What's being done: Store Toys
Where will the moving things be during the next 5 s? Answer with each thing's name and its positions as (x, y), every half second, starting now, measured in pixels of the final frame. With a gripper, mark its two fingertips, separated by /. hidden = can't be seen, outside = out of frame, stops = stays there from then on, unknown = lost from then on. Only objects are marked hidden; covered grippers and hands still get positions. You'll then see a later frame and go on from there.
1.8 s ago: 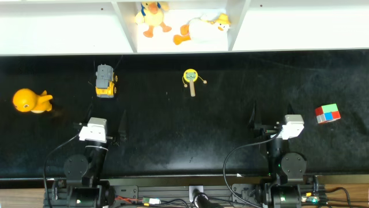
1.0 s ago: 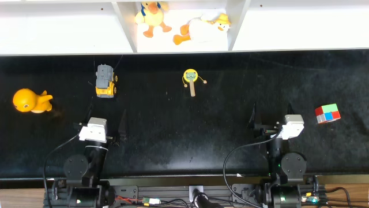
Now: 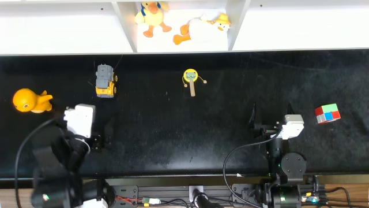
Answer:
yellow dinosaur toy: (32, 101) (32, 101) (32, 101) (32, 101) (30, 98) (23, 89) (16, 80) (19, 60) (27, 40) (31, 40) (32, 36)
robot's left gripper: (81, 112)/(113, 117) (43, 111)/(75, 116) (10, 119)/(43, 117) (4, 106)/(34, 105) (6, 108)/(35, 105) (19, 102)/(30, 101) (9, 93)/(11, 93) (11, 67)/(13, 66) (22, 41)/(24, 40) (24, 42)/(26, 42) (27, 36)/(29, 35)

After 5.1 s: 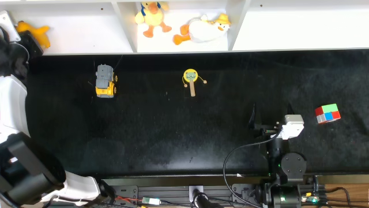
yellow and grey toy truck: (105, 81) (105, 81) (105, 81) (105, 81) (105, 81) (105, 81) (105, 81) (105, 81) (103, 80) (96, 79) (97, 61)
robot's left gripper: (26, 35)/(29, 34) (12, 36)/(39, 25) (11, 35)/(39, 24) (11, 50)/(40, 37) (46, 86)/(76, 75) (84, 97)/(112, 92) (87, 92)/(114, 90) (91, 85)/(110, 84) (94, 84)/(107, 84) (86, 85)/(100, 84) (86, 53)/(100, 52)

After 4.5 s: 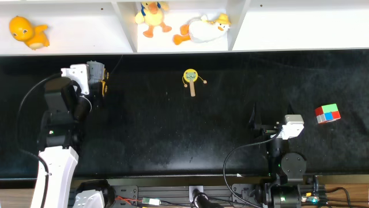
yellow and grey toy truck: (96, 79) (97, 61) (98, 44) (98, 29) stops
robot's left gripper: (86, 85)/(100, 84) (86, 53)/(100, 52) (88, 33)/(100, 32) (83, 44)/(110, 41) (70, 77)/(103, 76) (94, 105)/(125, 110) (90, 105)/(122, 109) stops
robot's right gripper: (257, 103)/(289, 103) (257, 103)/(289, 103) (257, 103)/(289, 103) (257, 103)/(289, 103) (257, 103)/(289, 103) (257, 103)/(289, 103) (257, 103)/(289, 103) (257, 103)/(289, 103) (245, 112)/(276, 112) (205, 103)/(236, 102) (186, 100)/(214, 99)

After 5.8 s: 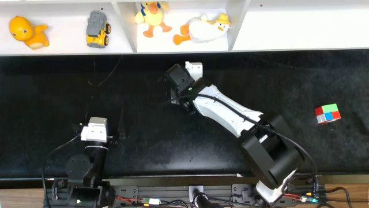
yellow rattle drum: hidden hidden hidden hidden (278, 59) (263, 36) (250, 31) stops
robot's right gripper: (182, 92)/(208, 91) (189, 91)/(203, 90) (193, 91)/(196, 91) (242, 105)/(245, 105) (279, 70)/(282, 70) (261, 45)/(264, 44) (243, 48)/(269, 40) (264, 84)/(296, 78) (266, 99)/(298, 93) (332, 139)/(367, 137) (329, 125)/(359, 122)

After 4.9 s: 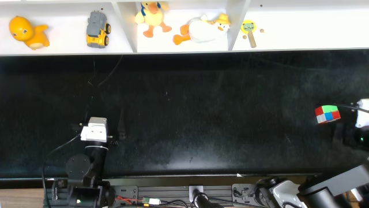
multicoloured puzzle cube: (327, 114) (327, 114) (327, 114) (324, 110) (329, 64) (323, 35) (311, 30) stops
robot's right gripper: (335, 128)/(366, 126) (319, 119)/(348, 115) (320, 115)/(339, 113) (320, 111)/(334, 110) (325, 66)/(340, 62) (319, 37)/(334, 34) (307, 32)/(323, 29) (302, 40)/(332, 36) (285, 71)/(318, 71) (262, 95)/(295, 99) (274, 100)/(305, 108)

